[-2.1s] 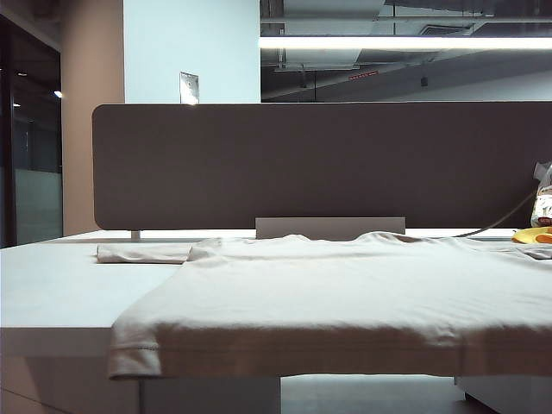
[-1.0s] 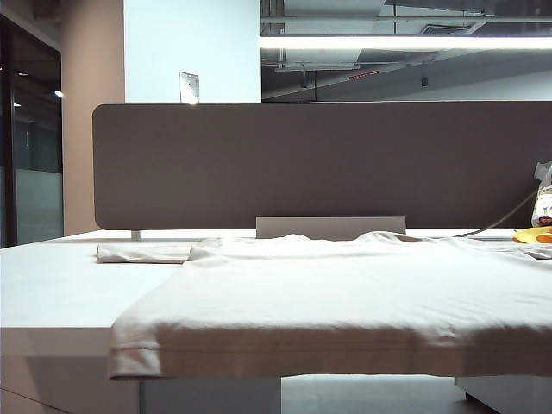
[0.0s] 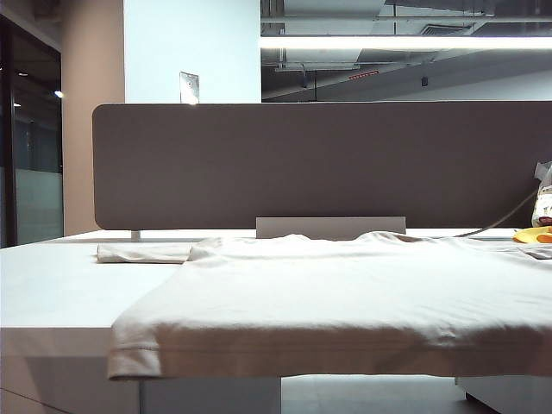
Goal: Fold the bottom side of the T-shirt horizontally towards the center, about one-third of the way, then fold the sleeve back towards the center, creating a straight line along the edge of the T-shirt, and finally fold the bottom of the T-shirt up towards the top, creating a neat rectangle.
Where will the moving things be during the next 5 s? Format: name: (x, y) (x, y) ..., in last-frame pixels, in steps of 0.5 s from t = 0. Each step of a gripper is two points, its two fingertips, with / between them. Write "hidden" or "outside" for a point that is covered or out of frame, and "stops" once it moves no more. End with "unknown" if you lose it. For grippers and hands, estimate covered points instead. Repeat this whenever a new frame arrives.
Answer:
robot's left gripper: outside (8, 125)/(9, 124) (91, 176)/(92, 175) (93, 198)/(104, 193) (109, 233)/(121, 227) (105, 242)/(142, 223) (90, 298)/(156, 265) (94, 338)/(161, 304) (102, 334)/(167, 296) (128, 344)/(191, 302) (145, 330)/(179, 308)

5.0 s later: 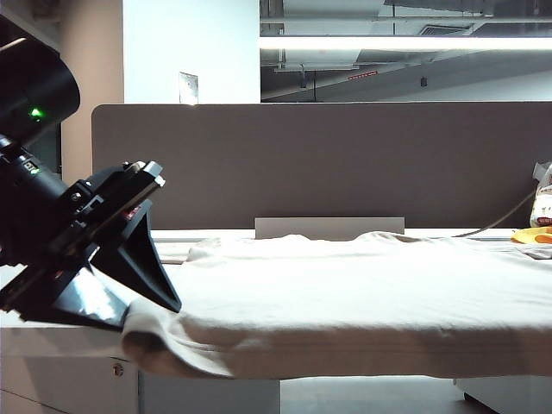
beige T-shirt: (344, 305) (347, 305) (350, 299) (350, 286) (348, 265) (347, 241) (349, 233) (348, 231) (349, 235) (351, 233) (354, 229)
robot's left gripper: (146, 329)/(178, 308) (170, 312)/(172, 311) (191, 272)/(192, 271) (205, 235)/(207, 234) (202, 210)/(204, 209) (168, 192)/(170, 190) (171, 168)/(173, 167) (169, 170)/(171, 169) (179, 179)/(180, 178) (177, 183)/(179, 182) (175, 177)/(177, 176)
robot's right gripper: outside outside outside outside outside outside outside outside outside (545, 181)/(549, 185) (525, 178)/(529, 181)

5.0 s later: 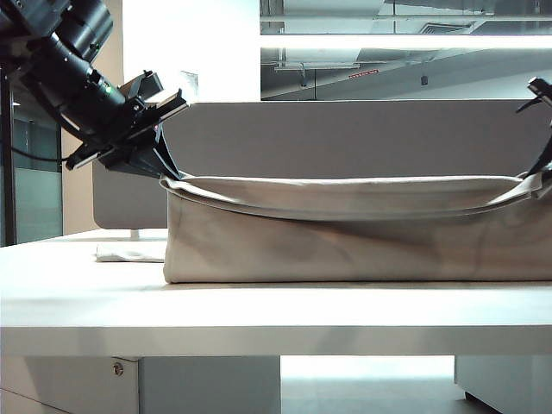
beige T-shirt: (354, 229) (352, 222) (354, 222) (356, 230) (355, 234) (348, 259) stops
robot's left gripper: (175, 177)/(177, 176) (174, 161)/(175, 160) (171, 180)/(173, 179) (174, 185)/(175, 185) (175, 197)/(176, 196) (168, 191)/(189, 186) (160, 208)/(198, 196) (152, 233)/(193, 217) (159, 277)/(208, 254) (165, 278)/(213, 255) (176, 269)/(209, 253)
robot's right gripper: (525, 178)/(529, 181) (529, 178)/(533, 181) (534, 164)/(538, 167) (535, 179)/(539, 182) (526, 179)/(530, 181) (508, 169)/(545, 189) (500, 181)/(546, 205) (520, 209)/outside (543, 229)/outside (550, 265)/outside outside

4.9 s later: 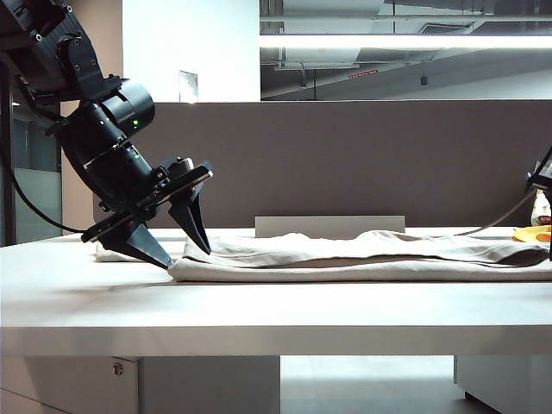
beige T-shirt: (348, 259) (348, 259) (348, 259) (348, 260) (347, 262) (346, 263) (341, 267) (336, 269) (329, 271) (322, 277) (322, 283)
robot's left gripper: (176, 269)/(209, 253) (179, 266)/(203, 255) (182, 265)/(200, 257) (190, 262)/(191, 262) (172, 278)/(174, 278) (161, 273)/(163, 273) (145, 292)/(147, 292) (136, 274)/(138, 273) (114, 269)/(116, 269) (85, 285)/(86, 285) (98, 280)/(100, 279)
robot's right gripper: (550, 261)/outside outside outside outside outside outside outside outside outside outside outside

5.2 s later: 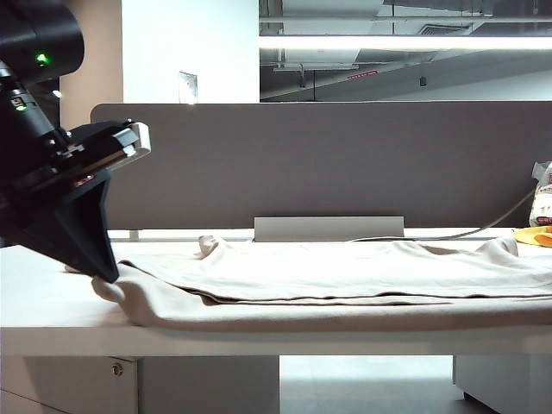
robot's left gripper: (110, 278)/(112, 278) (78, 280)/(130, 270) (72, 276)/(141, 264) (60, 236)/(128, 223) (107, 215)/(142, 200) (106, 220)/(140, 204) (107, 225)/(141, 211) (75, 226)/(117, 209) (74, 227)/(115, 211) (77, 216)/(118, 201) (77, 215)/(118, 199)

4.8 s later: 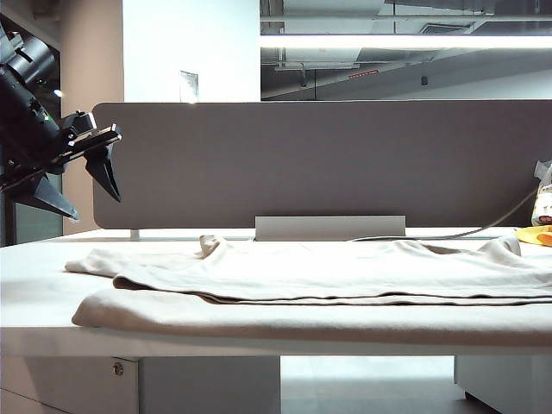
beige T-shirt: (317, 292) (317, 292) (317, 292) (317, 292) (318, 291) (320, 290) (322, 288) (322, 289) (320, 290) (321, 290) (327, 285)
robot's left gripper: (77, 215)/(118, 199) (77, 215)/(118, 199) (78, 214)/(119, 198) (81, 214)/(121, 198) (83, 216)/(124, 200) (80, 221)/(122, 206) (80, 222)/(122, 206) (80, 223)/(122, 207) (83, 223)/(124, 206) (83, 223)/(124, 206) (80, 227)/(122, 211)
robot's right gripper: outside outside outside outside outside (530, 245)/(533, 246) (473, 230)/(475, 232) (438, 231)/(441, 233) (410, 208)/(454, 247) (387, 185)/(421, 233) (405, 171)/(429, 196)

